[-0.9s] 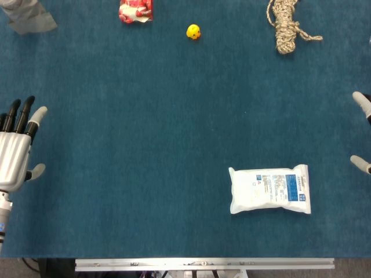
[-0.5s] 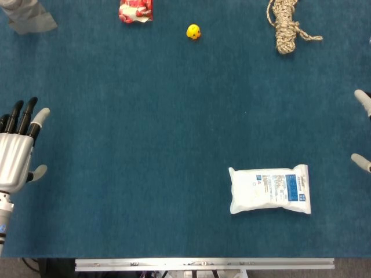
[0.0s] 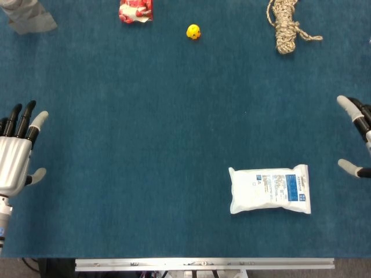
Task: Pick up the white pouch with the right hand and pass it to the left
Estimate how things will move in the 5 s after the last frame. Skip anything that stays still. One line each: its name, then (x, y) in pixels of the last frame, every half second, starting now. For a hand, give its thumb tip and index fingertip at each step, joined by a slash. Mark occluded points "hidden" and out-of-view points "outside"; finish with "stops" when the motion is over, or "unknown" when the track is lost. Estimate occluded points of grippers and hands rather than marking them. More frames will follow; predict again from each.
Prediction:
white pouch with blue label: (270, 189) (270, 189) (270, 189) (270, 189) (270, 189) (270, 189) (270, 189) (270, 189) (270, 190) (268, 186) (264, 181)
left robot hand: (45, 170)/(46, 113) (46, 169)/(49, 112) (49, 169)/(53, 112) (49, 170)/(52, 114) (46, 171)/(48, 116) (43, 173)/(45, 118) (43, 175)/(44, 119) (42, 175)/(43, 120) (41, 177)/(42, 121) (41, 177)/(41, 121) (43, 174)/(43, 119)
right robot hand: (340, 162)/(339, 98) (325, 181)/(313, 119) (320, 203)/(296, 145) (315, 217)/(283, 163) (311, 219)/(278, 168) (310, 220)/(278, 171) (307, 218)/(276, 168) (300, 216)/(270, 165) (299, 216)/(269, 164) (296, 213)/(267, 159) (291, 207)/(267, 163)

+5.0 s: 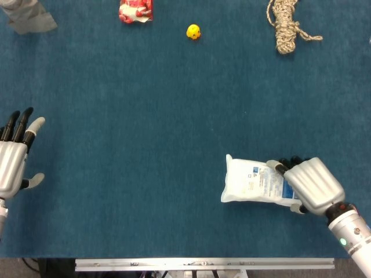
white pouch with blue label: (264, 181) (266, 162) (257, 136) (250, 131) (245, 132) (245, 133) (232, 136) (221, 140) (216, 139) (214, 138) (191, 137)
left robot hand: (43, 174)/(43, 119) (49, 172)/(49, 116) (92, 173)/(92, 117) (128, 166)/(123, 110) (162, 155)/(152, 103) (191, 156)/(183, 109) (202, 160)/(195, 114) (205, 160)/(199, 114) (201, 150)/(196, 117) (198, 142)/(185, 120) (191, 131)/(178, 120)
right robot hand: (291, 207)/(267, 163) (292, 189)/(271, 142) (285, 163)/(265, 115) (278, 157)/(256, 110) (274, 157)/(251, 111) (274, 158)/(250, 112) (263, 158)/(237, 115) (252, 160)/(224, 119) (249, 161)/(221, 119) (246, 161)/(218, 121) (246, 158)/(218, 122)

